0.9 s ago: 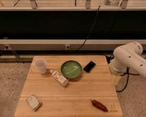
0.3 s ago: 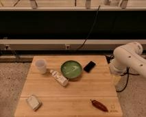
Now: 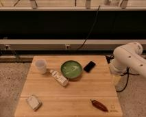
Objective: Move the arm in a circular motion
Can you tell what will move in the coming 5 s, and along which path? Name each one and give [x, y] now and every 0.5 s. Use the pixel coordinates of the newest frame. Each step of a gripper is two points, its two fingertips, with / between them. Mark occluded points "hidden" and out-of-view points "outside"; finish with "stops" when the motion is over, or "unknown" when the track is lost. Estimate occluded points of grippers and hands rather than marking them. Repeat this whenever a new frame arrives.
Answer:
robot's right gripper: [113, 85]/[109, 68] [113, 85]/[109, 68] [109, 80]/[105, 64] [105, 77]/[101, 62] [98, 72]/[93, 58] [89, 73]/[83, 59] [84, 75]/[77, 61] [79, 81]/[72, 66] [84, 84]/[77, 68] [90, 87]/[84, 71] [95, 88]/[89, 71]

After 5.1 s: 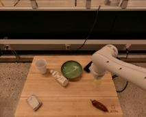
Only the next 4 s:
robot's right gripper: [96, 88]/[90, 71] [100, 87]/[95, 70] [103, 83]/[99, 67] [103, 79]/[99, 65] [99, 75]/[95, 61] [91, 74]/[87, 60] [85, 75]/[80, 62] [83, 78]/[77, 64] [82, 80]/[75, 66]

